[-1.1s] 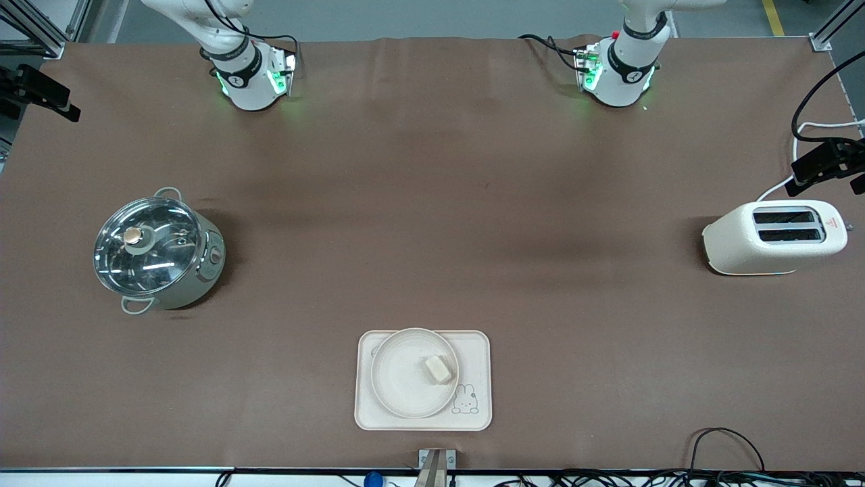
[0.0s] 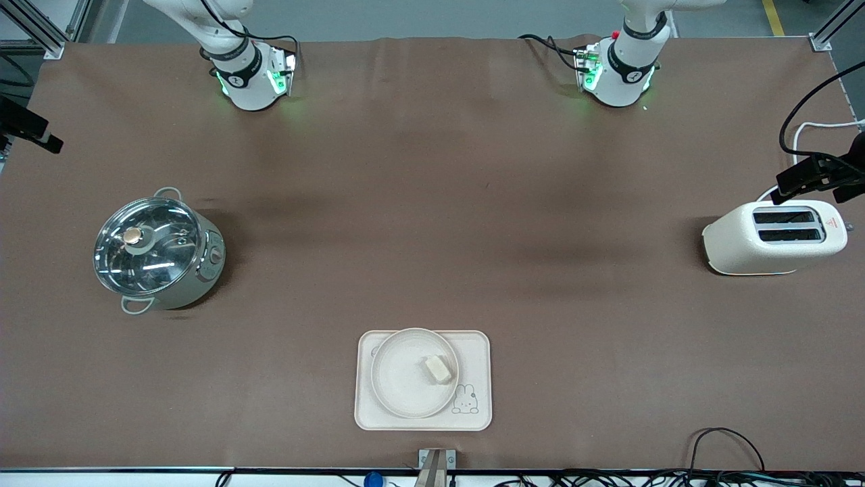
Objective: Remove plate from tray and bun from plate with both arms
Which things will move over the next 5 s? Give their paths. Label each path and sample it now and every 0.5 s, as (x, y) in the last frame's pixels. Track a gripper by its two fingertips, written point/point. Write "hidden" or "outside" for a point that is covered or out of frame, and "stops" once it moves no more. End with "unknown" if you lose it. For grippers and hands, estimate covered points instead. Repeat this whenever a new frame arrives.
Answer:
round cream plate: (415, 372) (415, 372) (415, 372) (415, 372) (416, 372) (418, 371) (428, 339) (437, 307) (436, 269) (432, 252) (432, 252)
small pale bun: (437, 369) (437, 369) (437, 369) (437, 369) (437, 369) (440, 369) (432, 336) (423, 304) (417, 267) (415, 251) (415, 253)
robot's left gripper: (776, 200)/(834, 197) (775, 200)/(834, 198) (775, 200)/(833, 198) (775, 200)/(833, 198) (775, 200)/(833, 198) (775, 200)/(833, 198) (775, 200)/(833, 198) (775, 200)/(833, 198) (699, 194)/(752, 187) (584, 181)/(634, 170) (520, 200)/(565, 187)
robot's right gripper: (9, 147)/(61, 149) (207, 260)/(249, 256) (325, 294)/(365, 287) (364, 335)/(399, 335) (368, 355)/(394, 358) (376, 362)/(384, 363) (375, 368)/(377, 368) (390, 335)/(391, 335) (396, 264)/(397, 264) (384, 261)/(399, 258) (306, 275)/(344, 271)

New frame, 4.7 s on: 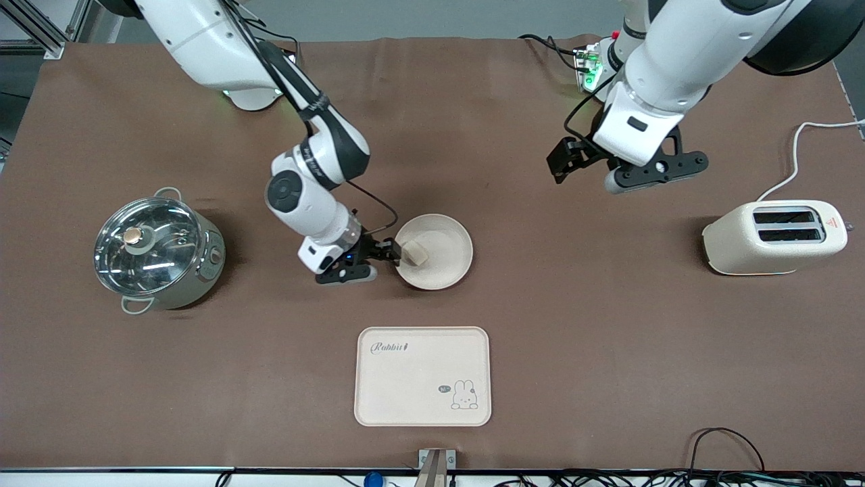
small pale bun: (415, 253) (415, 253) hidden hidden hidden hidden hidden (492, 306) (551, 305) (573, 294) (585, 299)
robot's left gripper: (558, 179)/(607, 168) (474, 235)/(515, 221) (415, 262)/(448, 250) (401, 266)/(431, 251) (405, 264)/(423, 255) (411, 258)/(412, 258) (427, 276)/(428, 276) (482, 310)/(483, 310) (558, 315)/(559, 315) (588, 304)/(609, 303) (660, 261)/(713, 266)
robot's right gripper: (368, 268)/(395, 263) (242, 276)/(283, 271) (113, 202)/(163, 201) (17, 173)/(72, 172) (6, 158)/(61, 156) (2, 149)/(62, 145) (8, 148)/(68, 144) outside/(50, 135) outside/(56, 136) stops

